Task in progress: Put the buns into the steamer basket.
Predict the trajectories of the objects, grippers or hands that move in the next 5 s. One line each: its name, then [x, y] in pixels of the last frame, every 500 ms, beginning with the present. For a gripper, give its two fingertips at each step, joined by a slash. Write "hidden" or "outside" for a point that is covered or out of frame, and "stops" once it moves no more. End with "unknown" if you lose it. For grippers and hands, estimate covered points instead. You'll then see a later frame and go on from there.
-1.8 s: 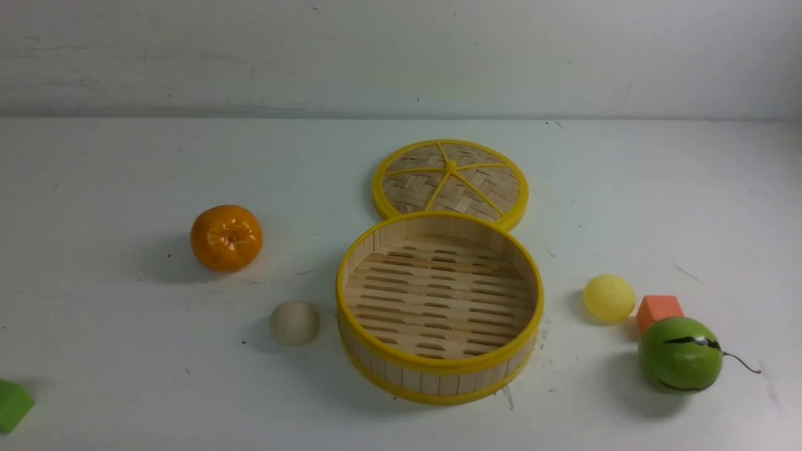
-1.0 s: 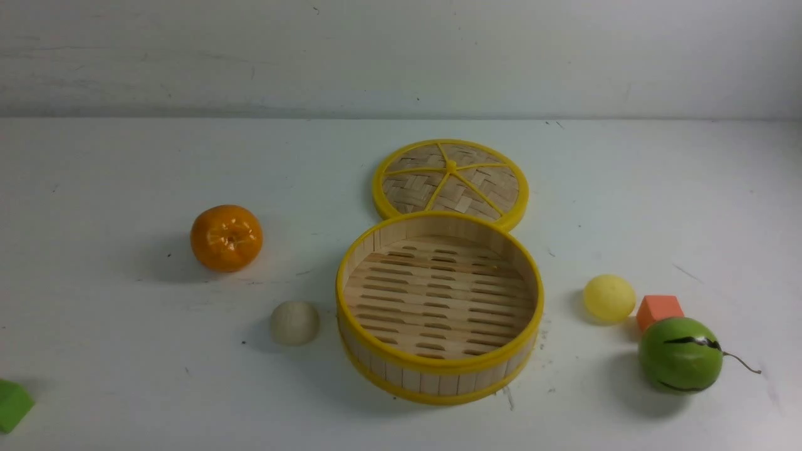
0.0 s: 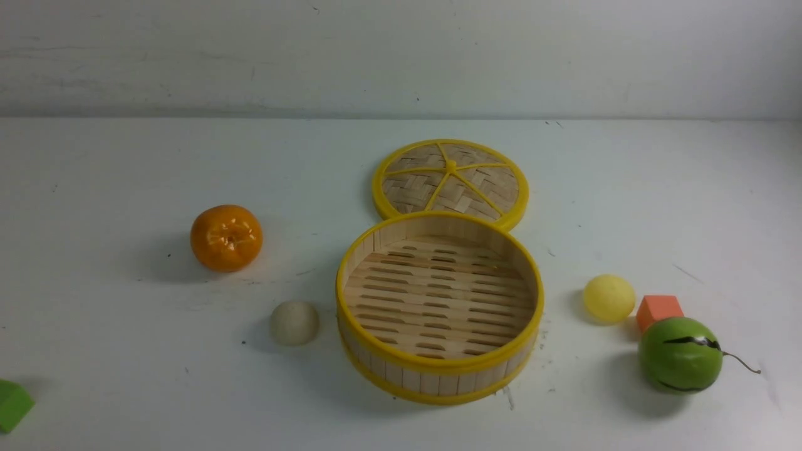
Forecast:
white bun: [294, 322] [294, 322] [294, 322] [294, 322] [294, 322] [294, 322] [294, 322] [294, 322] [286, 297] [278, 273] [269, 248]
robot's left gripper: outside outside outside outside [276, 346]/[277, 346] [295, 301]/[295, 301] [285, 298]/[303, 310] [287, 298]/[304, 310] [290, 301]/[306, 313] [289, 313]/[293, 316] [274, 240]/[274, 240]

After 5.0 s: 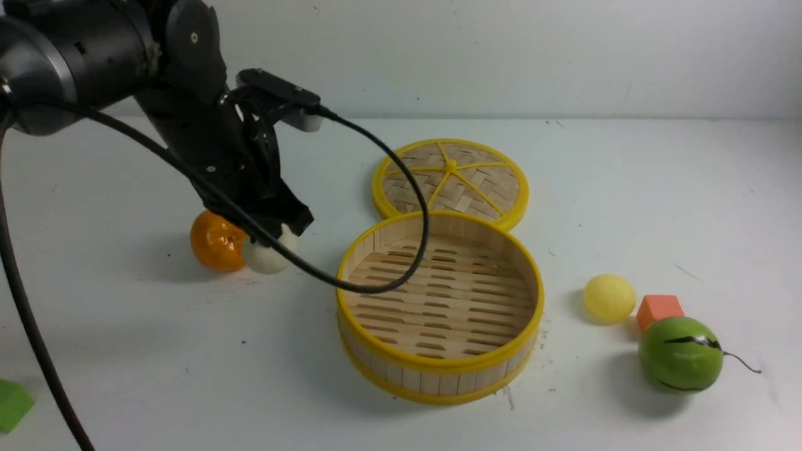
white bun: [269, 248] [416, 279] [401, 283] stops
yellow bun: [609, 298] [609, 298] [609, 298] [609, 298] [609, 298] [609, 298] [609, 298] [609, 298] [608, 296] [617, 283] [517, 273]
robot's left gripper: [274, 240]/[274, 240] [418, 264]/[418, 264] [396, 261]/[413, 273] [387, 197]/[421, 212] [201, 250]/[201, 250] outside outside stops
robot's right gripper: outside outside outside outside [744, 345]/[773, 341] [654, 303]/[679, 300] [608, 279]/[631, 277] [599, 291]/[622, 288] [600, 289]/[616, 287] [617, 283]/[617, 283] [528, 248]/[528, 248]

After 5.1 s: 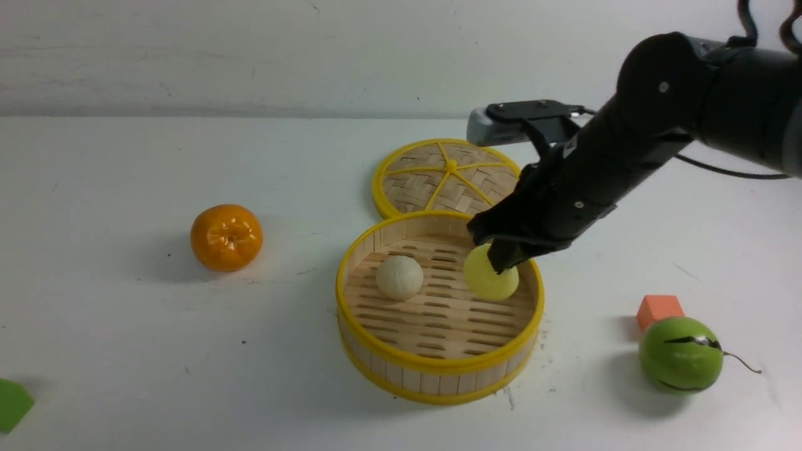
yellow bun: [491, 272] [459, 306] stops
robot's left gripper: outside outside outside outside outside outside outside outside [50, 436]/[51, 436] outside outside
robot's right gripper: [499, 260]/[500, 260] [454, 288]/[476, 282] [529, 252]/[573, 237] outside outside outside outside outside stops

